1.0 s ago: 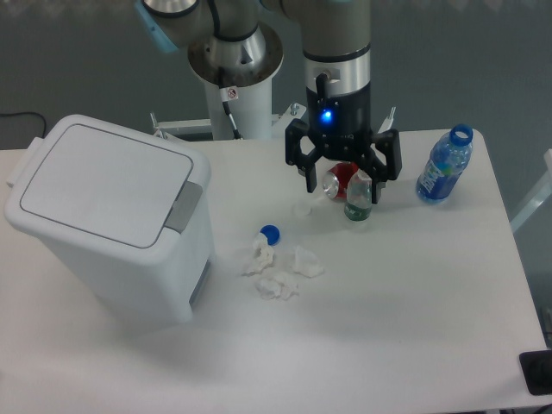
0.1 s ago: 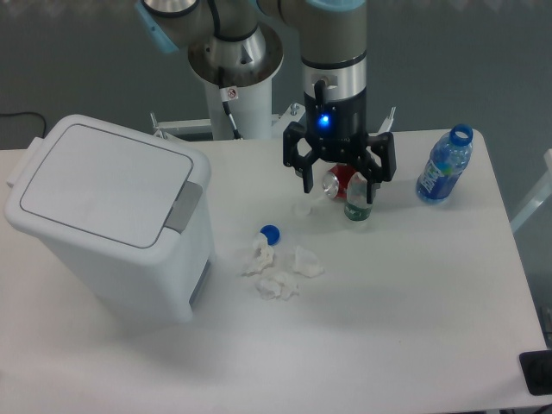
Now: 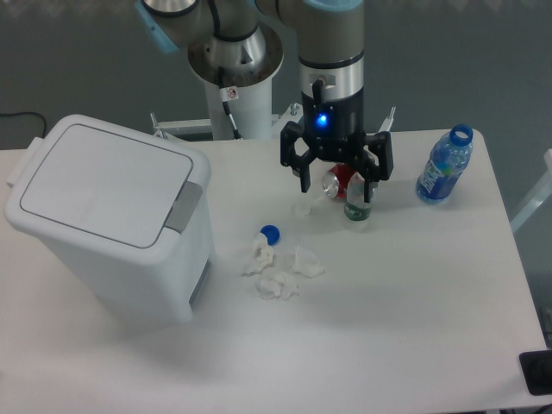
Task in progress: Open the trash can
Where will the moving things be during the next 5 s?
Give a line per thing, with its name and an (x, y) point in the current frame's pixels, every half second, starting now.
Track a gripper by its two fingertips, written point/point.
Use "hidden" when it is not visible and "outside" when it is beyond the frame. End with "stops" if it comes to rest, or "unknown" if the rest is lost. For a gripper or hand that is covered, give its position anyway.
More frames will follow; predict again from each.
gripper: (370, 193)/(311, 185) (369, 199)/(304, 196) (335, 225)/(268, 220) (308, 227)/(240, 218) (293, 228)/(225, 217) (262, 232)/(198, 217) (258, 230)/(195, 216) (251, 226)/(189, 211) stops

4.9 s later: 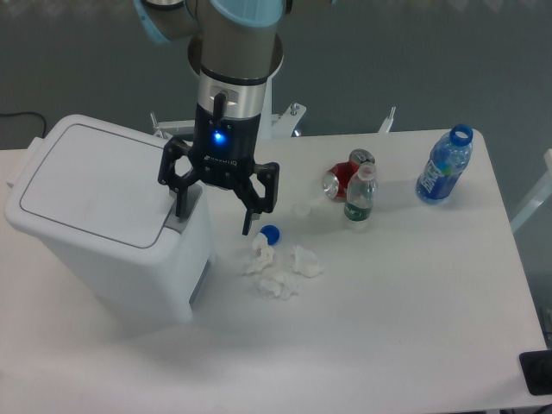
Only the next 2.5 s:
white trash can lid: (106, 185) (106, 185) (103, 180) (89, 169) (40, 131) (38, 129)
gripper: (247, 228)/(186, 212) (248, 228)/(186, 213) (248, 230)/(187, 215) (254, 228)/(191, 213) (289, 216)/(221, 204) (344, 209)/(278, 196)

